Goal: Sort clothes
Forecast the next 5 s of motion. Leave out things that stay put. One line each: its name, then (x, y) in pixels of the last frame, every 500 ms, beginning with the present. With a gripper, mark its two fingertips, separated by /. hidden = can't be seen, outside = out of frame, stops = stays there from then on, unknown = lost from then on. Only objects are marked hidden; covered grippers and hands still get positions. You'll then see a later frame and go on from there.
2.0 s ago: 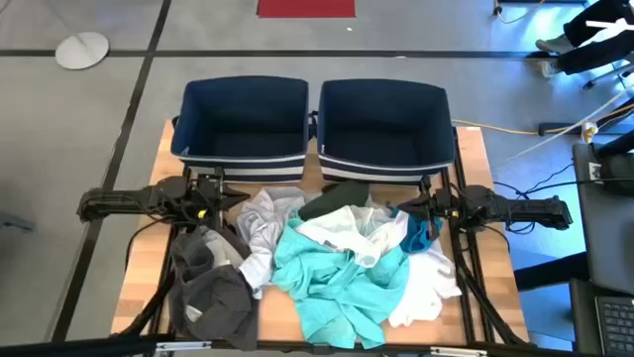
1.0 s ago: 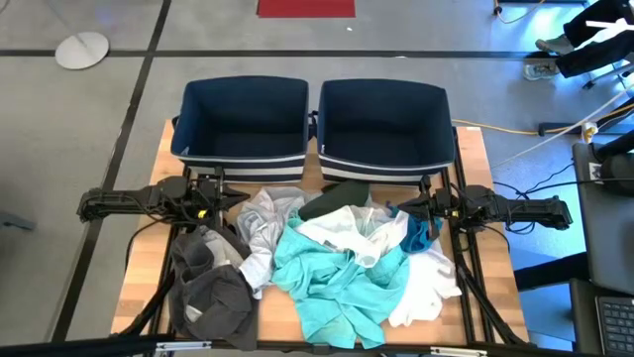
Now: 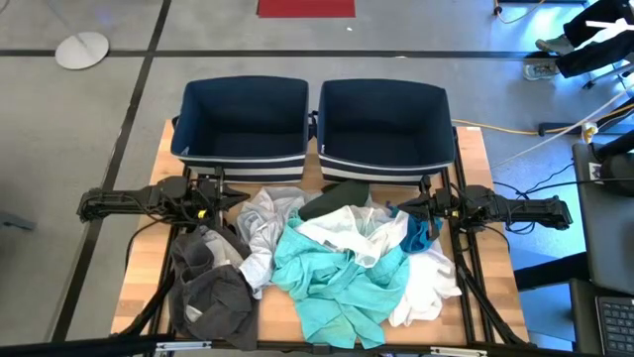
robot's left gripper: (250, 197)/(250, 197) (250, 193)/(250, 194) (250, 192)/(250, 193) (246, 194)/(246, 195) (252, 208)/(252, 208) (294, 226)/(294, 226) (323, 230)/(323, 230) (327, 219)/(325, 234) (317, 226)/(316, 246) (309, 228)/(309, 248) (308, 239)/(306, 257)
robot's right gripper: (397, 207)/(397, 207) (397, 207)/(397, 207) (397, 207)/(397, 207) (397, 208)/(397, 207) (398, 211)/(398, 210) (398, 210)/(398, 209) (399, 204)/(399, 203) (407, 192)/(407, 192) (414, 206)/(410, 194) (411, 212)/(406, 192) (398, 210)/(395, 192)

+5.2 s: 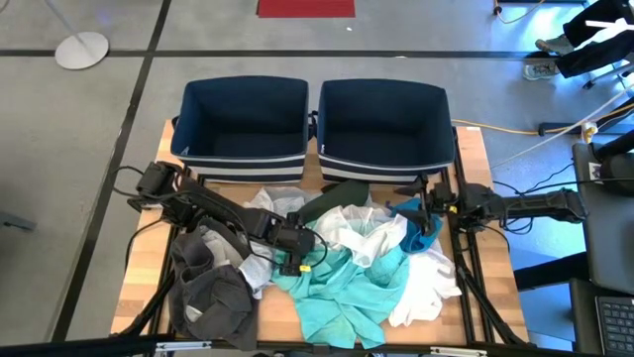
turquoise shirt: (340, 283) (341, 284) (345, 284) (326, 246) (302, 199) (276, 145) (266, 127) (257, 108) (253, 111) (252, 127) (253, 131)
white garment: (359, 233) (360, 234) (362, 234) (336, 192) (312, 143) (292, 93) (283, 75) (273, 57) (271, 73) (275, 112) (272, 120)
robot's left gripper: (307, 242)/(306, 255) (311, 251)/(311, 252) (326, 241)/(326, 241) (314, 183)/(315, 183) (290, 110)/(290, 110) (233, 28)/(234, 28) outside outside (247, 47)/(248, 48) (252, 92)/(253, 93) (256, 98)/(261, 104)

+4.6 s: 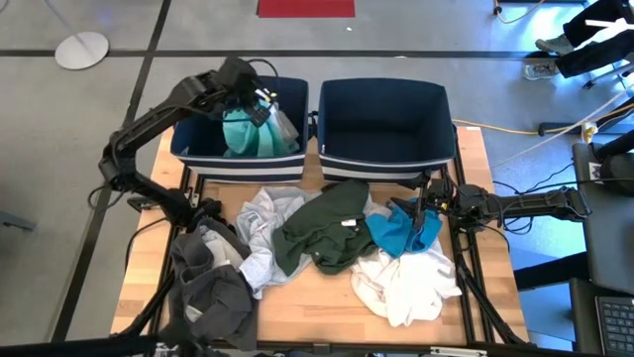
robot's left gripper: (255, 96)/(255, 97) (253, 100)/(260, 108) (250, 103)/(259, 113) (269, 159)/(274, 172) (262, 210)/(265, 223) (273, 223)/(277, 235) (290, 225)/(293, 238) (304, 241)/(304, 254) (304, 243)/(304, 256) (300, 247)/(301, 261) (299, 247)/(300, 260)
robot's right gripper: (390, 197)/(394, 180) (390, 197)/(394, 181) (390, 198)/(394, 181) (390, 198)/(394, 181) (390, 198)/(394, 181) (390, 198)/(394, 181) (391, 204)/(392, 186) (387, 215)/(386, 196) (383, 228)/(384, 210) (382, 231)/(386, 214) (385, 231)/(386, 223)

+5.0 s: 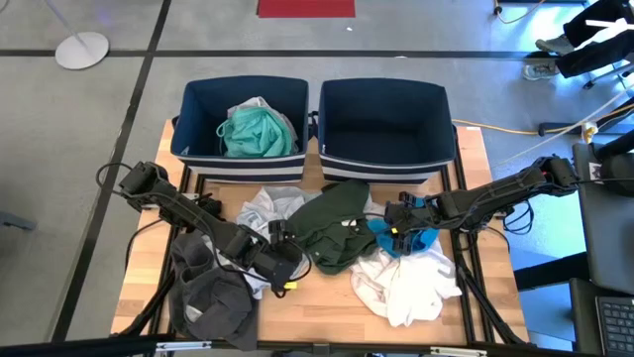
small blue garment: (403, 228) (386, 225) (368, 222) (356, 219) (346, 214) (341, 216) (337, 225) (330, 222) (319, 203) (308, 184) (295, 165)
robot's left gripper: (299, 247)/(300, 260) (300, 245)/(300, 259) (303, 231)/(304, 245) (315, 209)/(319, 224) (322, 195)/(327, 209) (321, 189)/(327, 203) (330, 209)/(332, 224) (332, 220)/(332, 226) (330, 219)/(330, 220) (308, 170)/(308, 170) (266, 87)/(266, 87)
robot's right gripper: (385, 231)/(386, 223) (383, 220)/(384, 218) (368, 206)/(368, 204) (355, 197)/(355, 196) (344, 186)/(345, 185) (334, 196)/(334, 195) (332, 210)/(332, 210) (331, 210)/(331, 209) (343, 208)/(344, 193) (379, 198)/(383, 181) (381, 204)/(385, 189)

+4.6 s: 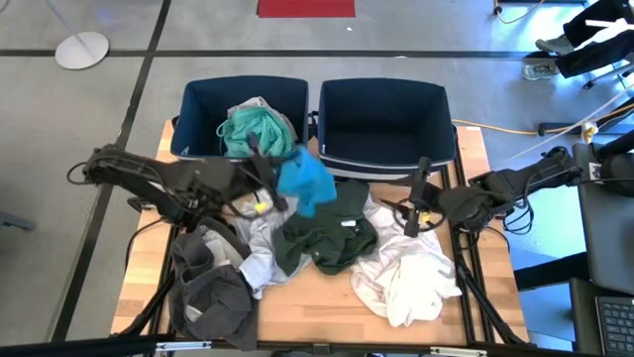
small blue garment: (306, 180) (292, 162) (278, 143) (263, 124) (261, 129) (258, 135) stops
robot's left gripper: (301, 154)/(301, 154) (258, 75)/(259, 76) (249, 82)/(251, 84) (245, 106)/(254, 113) (242, 112)/(252, 122) (265, 154)/(271, 168) (282, 196)/(287, 212) (304, 222)/(307, 238) (317, 233)/(320, 248) (319, 235)/(324, 250) (318, 230)/(322, 244)
robot's right gripper: (381, 200)/(385, 183) (381, 205)/(385, 189) (381, 206)/(385, 191) (381, 206)/(385, 191) (380, 206)/(384, 191) (380, 213)/(383, 197) (375, 217)/(378, 203) (360, 231)/(363, 217) (351, 232)/(355, 219) stops

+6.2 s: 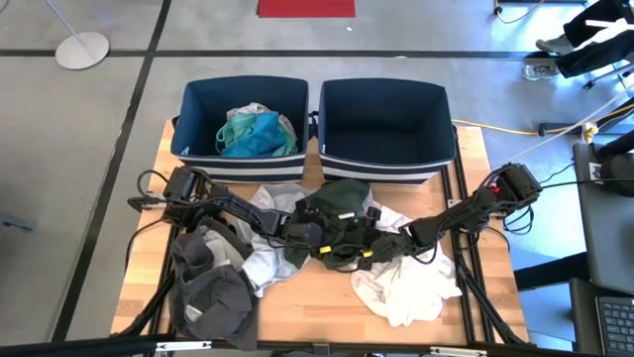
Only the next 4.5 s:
dark green shirt: (330, 223) (331, 222) (329, 221) (324, 218) (319, 214) (313, 203) (284, 165) (250, 122) (239, 105) (249, 106)
robot's left gripper: (325, 221)/(327, 226) (329, 227)/(330, 227) (322, 218)/(322, 219) (311, 199)/(311, 200) (308, 195)/(309, 196) (305, 179)/(306, 180) (262, 131)/(263, 132) (205, 73)/(207, 74) (203, 52)/(204, 53) (232, 70)/(233, 71)
robot's right gripper: (344, 241)/(347, 227) (344, 238)/(347, 224) (348, 234)/(352, 221) (348, 234)/(351, 221) (362, 233)/(367, 219) (365, 231)/(371, 217) (363, 230)/(369, 217) stops

